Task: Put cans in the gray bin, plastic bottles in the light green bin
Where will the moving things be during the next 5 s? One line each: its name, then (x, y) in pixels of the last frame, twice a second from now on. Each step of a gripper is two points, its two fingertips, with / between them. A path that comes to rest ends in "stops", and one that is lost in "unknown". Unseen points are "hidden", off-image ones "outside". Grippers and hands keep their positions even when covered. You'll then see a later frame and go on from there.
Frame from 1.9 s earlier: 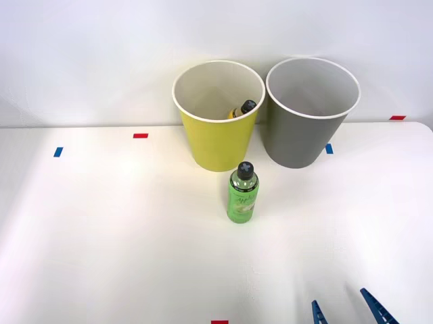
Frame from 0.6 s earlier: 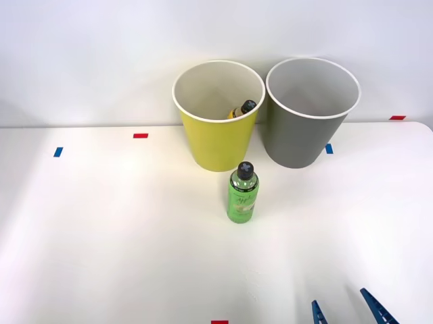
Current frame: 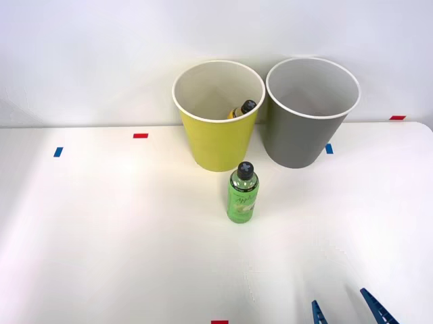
robot's right gripper: (317, 304)/(362, 293) (317, 304)/(362, 293) (317, 304)/(362, 293) (316, 309)/(360, 299) (307, 299)/(349, 279) (284, 274)/(327, 252) (260, 242)/(299, 219) (239, 217)/(276, 195) (226, 203)/(263, 182) (219, 193)/(255, 173) (228, 186)/(243, 178)

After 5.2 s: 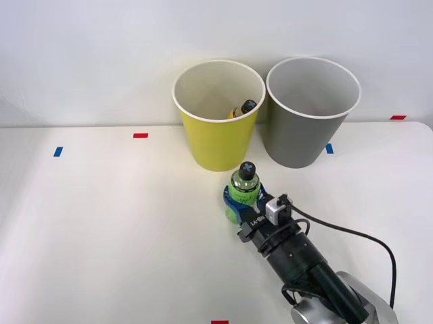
green plastic bottle: (242, 195) (247, 190) (260, 173) (263, 140) (245, 93) (225, 53) (208, 37) (210, 54) (226, 110) (221, 110) (218, 111)
robot's right gripper: (232, 183)/(238, 180) (237, 179)/(243, 176) (246, 167)/(252, 163) (254, 125)/(261, 122) (237, 67)/(244, 66) (213, 36)/(220, 36) (196, 25)/(204, 25) (187, 26)/(212, 25) (182, 25)/(226, 23) (202, 42)/(243, 41) (243, 78)/(282, 76)

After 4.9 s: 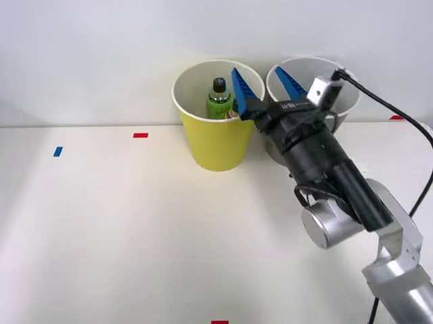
robot's right gripper: (237, 73)/(277, 71) (276, 123)/(313, 118) (309, 179)/(345, 176) (328, 200)/(365, 201) (333, 215)/(371, 219) (332, 220)/(371, 223) (324, 242)/(360, 243) (316, 264)/(357, 258) (315, 284)/(364, 281) (317, 301)/(367, 300) (317, 305)/(367, 303)

